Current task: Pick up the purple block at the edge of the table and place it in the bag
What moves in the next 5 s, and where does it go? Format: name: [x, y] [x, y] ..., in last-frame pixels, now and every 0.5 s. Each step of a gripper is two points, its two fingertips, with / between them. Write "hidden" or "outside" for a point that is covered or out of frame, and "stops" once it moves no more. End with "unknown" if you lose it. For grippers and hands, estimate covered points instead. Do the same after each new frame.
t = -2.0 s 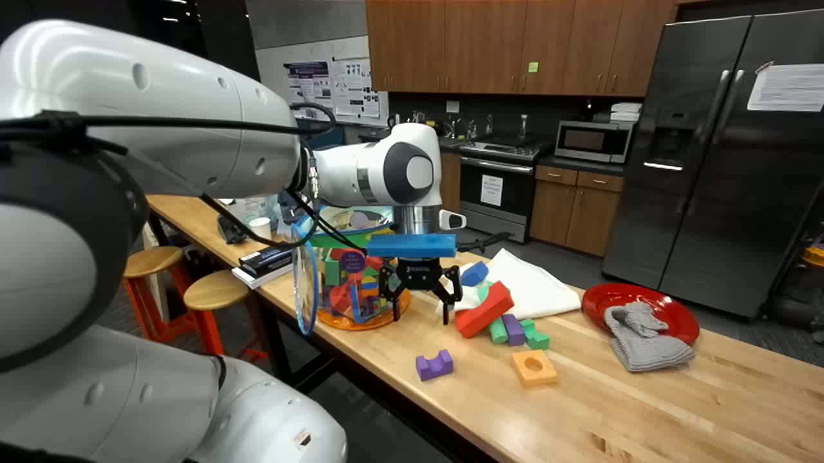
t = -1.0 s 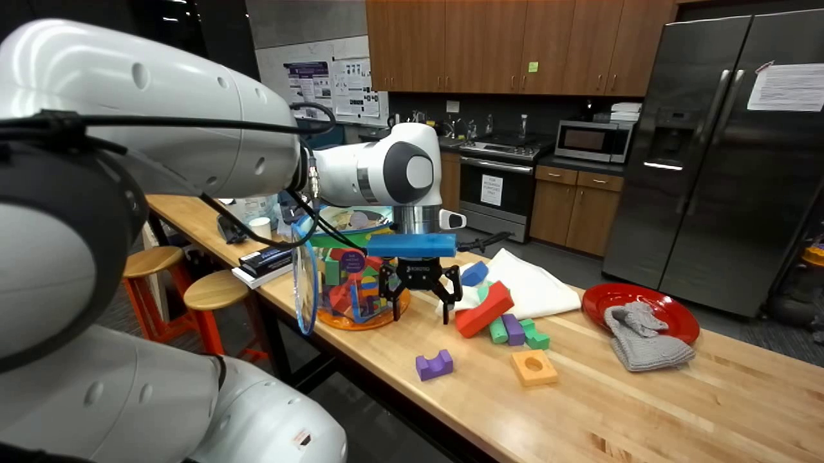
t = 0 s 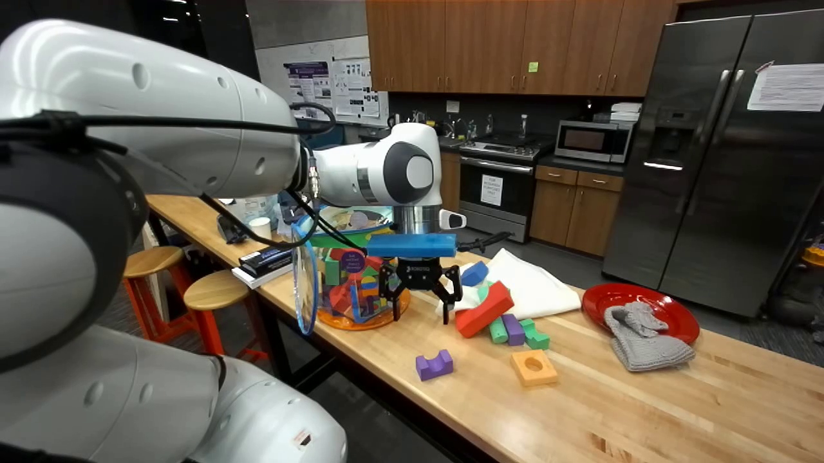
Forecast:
gripper: [444, 324]/[399, 321] [444, 324]/[399, 321] [444, 324]/[399, 321] [444, 324]/[399, 321] [444, 324]/[399, 321] [442, 320]/[398, 319] [438, 333]/[394, 333] [451, 339]/[411, 345] [451, 334]/[415, 340] [444, 350]/[410, 353] [440, 360]/[407, 362]

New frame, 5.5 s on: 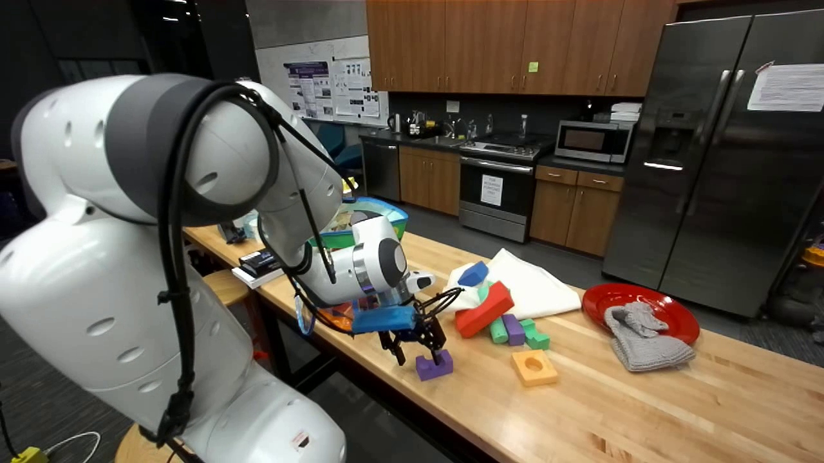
purple notched block: [434, 365] [434, 365] [434, 366] [439, 365] [451, 346] [460, 311] [457, 265] [453, 232] [443, 209] [423, 202] [402, 195]
gripper: [438, 363]/[404, 363] [432, 369]/[409, 369] [430, 369]/[417, 369] [432, 369]/[420, 369] [447, 350]/[433, 352] [461, 318]/[446, 321] [456, 269]/[443, 272] [453, 235]/[440, 239] [444, 211]/[432, 215] [425, 193]/[414, 198] [396, 183]/[387, 188]

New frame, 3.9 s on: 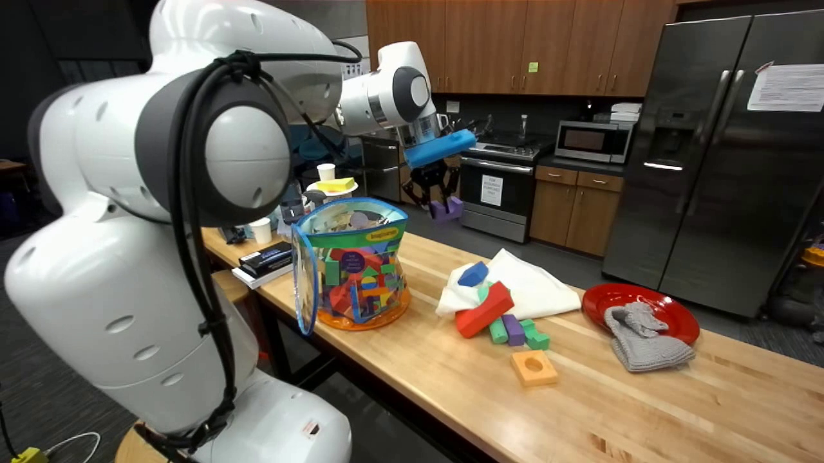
purple notched block: [445, 210] [425, 203] [405, 196] [386, 190] [386, 204] [384, 219] stops
gripper: [446, 213]/[434, 218] [428, 195]/[418, 200] [399, 183]/[390, 188] [390, 190]/[381, 196] [391, 203]/[383, 208] [393, 205]/[380, 214] [393, 205]/[380, 214] [396, 204]/[376, 217] [402, 207]/[380, 221] [408, 204]/[384, 217] [416, 211]/[389, 225]

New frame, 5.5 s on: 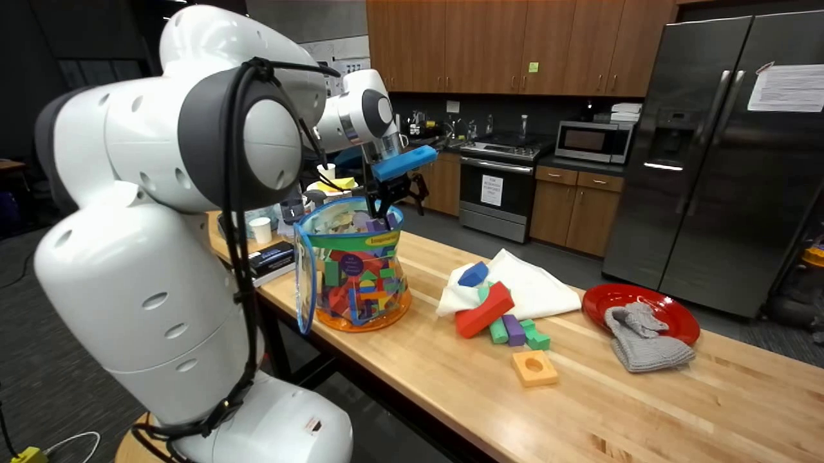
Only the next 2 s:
gripper: [420, 217]/[390, 230] [422, 213]/[391, 227] [425, 218]/[392, 232] [435, 260]/[399, 272] [468, 309]/[430, 324]

